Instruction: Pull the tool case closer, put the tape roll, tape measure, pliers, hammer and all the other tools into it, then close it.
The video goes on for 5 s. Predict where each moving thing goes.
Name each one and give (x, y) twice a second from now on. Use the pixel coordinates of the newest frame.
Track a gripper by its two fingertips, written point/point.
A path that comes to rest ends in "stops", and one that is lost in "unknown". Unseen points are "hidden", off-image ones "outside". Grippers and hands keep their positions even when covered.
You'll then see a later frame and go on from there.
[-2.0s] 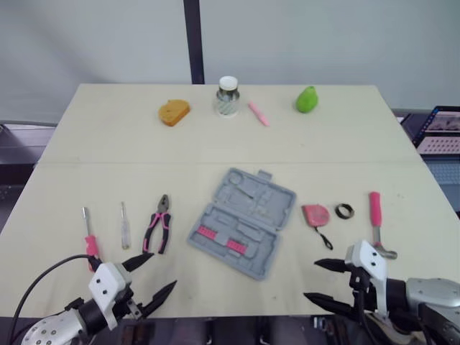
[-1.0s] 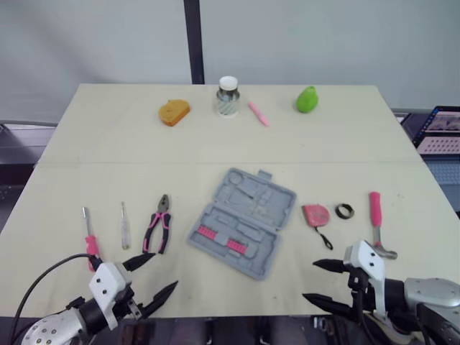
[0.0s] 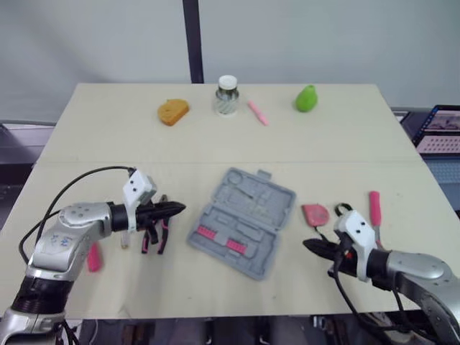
grey tool case: (242, 223) (242, 223) (242, 223) (242, 223) (243, 223) (242, 227) (242, 235) (242, 244) (241, 253) (242, 261) (243, 268)
left gripper: (185, 206)/(185, 208) (196, 200)/(196, 202) (206, 198)/(206, 200) (213, 200)/(213, 202) (216, 201)/(216, 203) (214, 208)/(214, 210) (211, 219)/(211, 221) (209, 231)/(209, 233) (206, 243)/(206, 245) (206, 252)/(206, 254) (206, 259)/(206, 261)
right gripper: (303, 241)/(303, 244) (298, 237)/(298, 239) (295, 236)/(295, 238) (288, 236)/(288, 238) (280, 230)/(280, 232) (279, 231)/(279, 233) (279, 236)/(279, 239) (279, 243)/(279, 245) (279, 249)/(279, 251) (279, 257)/(279, 259) (280, 263)/(280, 265)

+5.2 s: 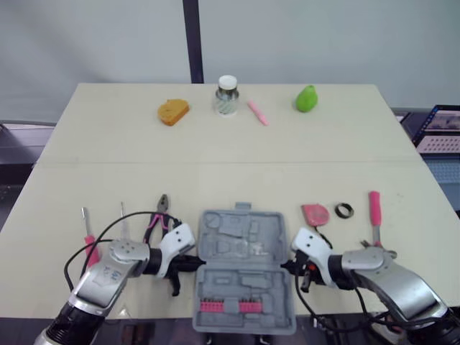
left gripper: (206, 262)/(206, 264) (203, 267)/(203, 270) (202, 268)/(202, 270) (193, 270)/(193, 272) (175, 250)/(175, 252) (150, 267)/(150, 269) (135, 293)/(136, 295) (147, 279)/(149, 288) (171, 239)/(185, 281) (186, 238)/(198, 281) (186, 239)/(198, 282)
right gripper: (280, 265)/(280, 267) (279, 270)/(279, 272) (281, 269)/(281, 271) (290, 267)/(290, 269) (310, 262)/(310, 265) (330, 272)/(330, 274) (331, 278)/(331, 281) (328, 275)/(326, 282) (338, 253)/(326, 284) (361, 213)/(348, 239) (344, 205)/(336, 229)

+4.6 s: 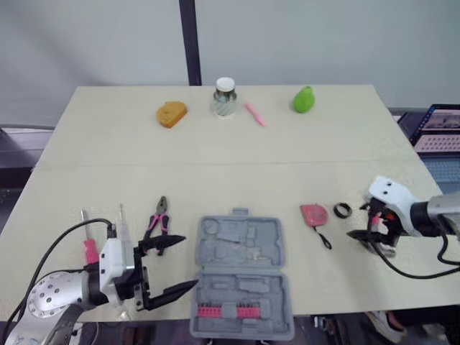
black tape roll: (342, 210) (342, 210) (340, 209) (340, 210) (340, 210) (324, 205) (295, 200) (254, 210) (223, 216) (207, 222) (203, 226)
pink tape measure: (314, 216) (314, 216) (313, 214) (313, 214) (313, 214) (313, 214) (313, 214) hidden hidden (306, 211) (306, 211)
left gripper: (186, 237)/(198, 280) (185, 240)/(198, 282) (185, 243)/(198, 285) (185, 244)/(198, 285) (184, 244)/(198, 284) (183, 236)/(198, 274) (175, 226)/(192, 262) (151, 232)/(170, 262) (133, 238)/(154, 265) (127, 242)/(149, 268) (126, 244)/(149, 269)
right gripper: (359, 208)/(346, 234) (341, 204)/(333, 228) (338, 206)/(331, 231) (336, 208)/(332, 222) (335, 210)/(333, 215) (320, 206)/(318, 211) (292, 203)/(290, 208) (251, 213)/(249, 218) (220, 219)/(218, 224) (205, 225)/(203, 230) (200, 227)/(198, 235)

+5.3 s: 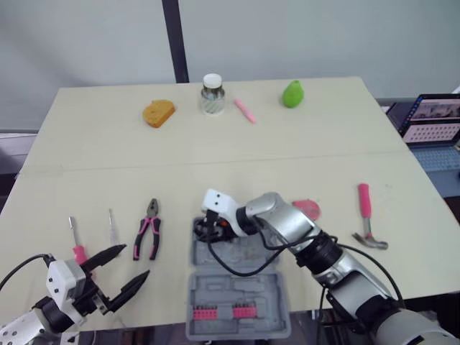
grey tool case: (237, 277) (237, 277) (237, 277) (237, 277) (237, 277) (237, 277) (237, 277) (239, 277) (242, 276) (245, 275) (247, 275)
black tape roll: (203, 228) (203, 228) (203, 228) (204, 228) (204, 228) (204, 228) (204, 228) (206, 227) (211, 226) (216, 225) (219, 224)
pink tape measure: (306, 211) (306, 211) (306, 211) (306, 211) (306, 211) (306, 211) (306, 211) hidden hidden (324, 218) (324, 219)
left gripper: (126, 245)/(149, 270) (129, 247)/(152, 271) (132, 247)/(154, 271) (132, 245)/(154, 270) (132, 243)/(154, 268) (132, 243)/(154, 268) (137, 236)/(159, 263) (146, 228)/(167, 259) (149, 235)/(167, 266) (152, 241)/(168, 273) (149, 252)/(164, 287)
right gripper: (199, 227)/(197, 238) (196, 219)/(190, 239) (191, 213)/(187, 228) (195, 219)/(192, 228) (198, 225)/(197, 228) (199, 228)/(198, 231) (214, 221)/(213, 224) (247, 214)/(245, 218) (272, 226)/(270, 231) (297, 237)/(295, 243) (314, 249)/(308, 263)

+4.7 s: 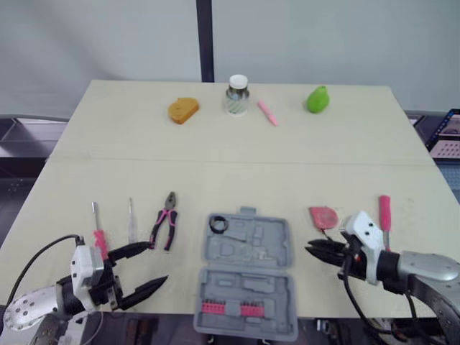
pink tape measure: (324, 218) (325, 219) (327, 220) (322, 217) (322, 217) (322, 217) (322, 218) (319, 234) (316, 257) (314, 268) (313, 271)
left gripper: (153, 244)/(168, 276) (146, 258)/(161, 294) (155, 253)/(167, 293) (184, 235)/(193, 278) (185, 235)/(194, 277) (185, 235)/(195, 276) (186, 235)/(197, 276) (188, 239)/(198, 281) (187, 246)/(196, 290) (187, 251)/(194, 296) (188, 253)/(195, 298)
right gripper: (308, 242)/(305, 248) (318, 254)/(310, 274) (335, 251)/(319, 277) (331, 241)/(309, 245) (328, 237)/(312, 240) (325, 233)/(316, 235) (322, 231)/(318, 232) (319, 247)/(316, 249) (316, 272)/(313, 274) (320, 285)/(313, 291) (331, 292)/(316, 302)

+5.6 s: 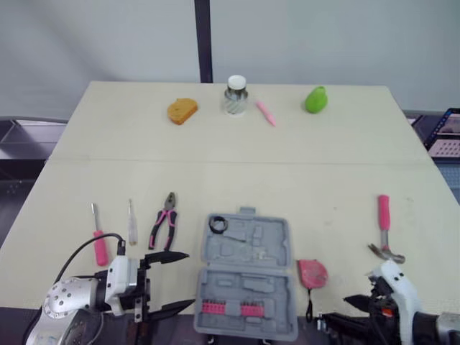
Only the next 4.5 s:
pink tape measure: (313, 275) (313, 275) (313, 275) (313, 275) (313, 274) (311, 267) (296, 254) (282, 240) (273, 232) (271, 230)
left gripper: (189, 255)/(195, 300) (183, 257)/(186, 303) (180, 257)/(185, 303) (177, 257)/(183, 303) (176, 258)/(182, 304) (177, 257)/(184, 303) (177, 250)/(185, 293) (176, 243)/(186, 283) (177, 239)/(187, 278) (179, 240)/(190, 279)
right gripper: (343, 299)/(320, 316) (341, 252)/(336, 287) (315, 252)/(320, 290) (310, 257)/(314, 293) (308, 255)/(310, 288) (305, 254)/(307, 281) (291, 241)/(293, 267) (277, 228)/(280, 252) (268, 221)/(271, 244) (267, 220)/(270, 243)

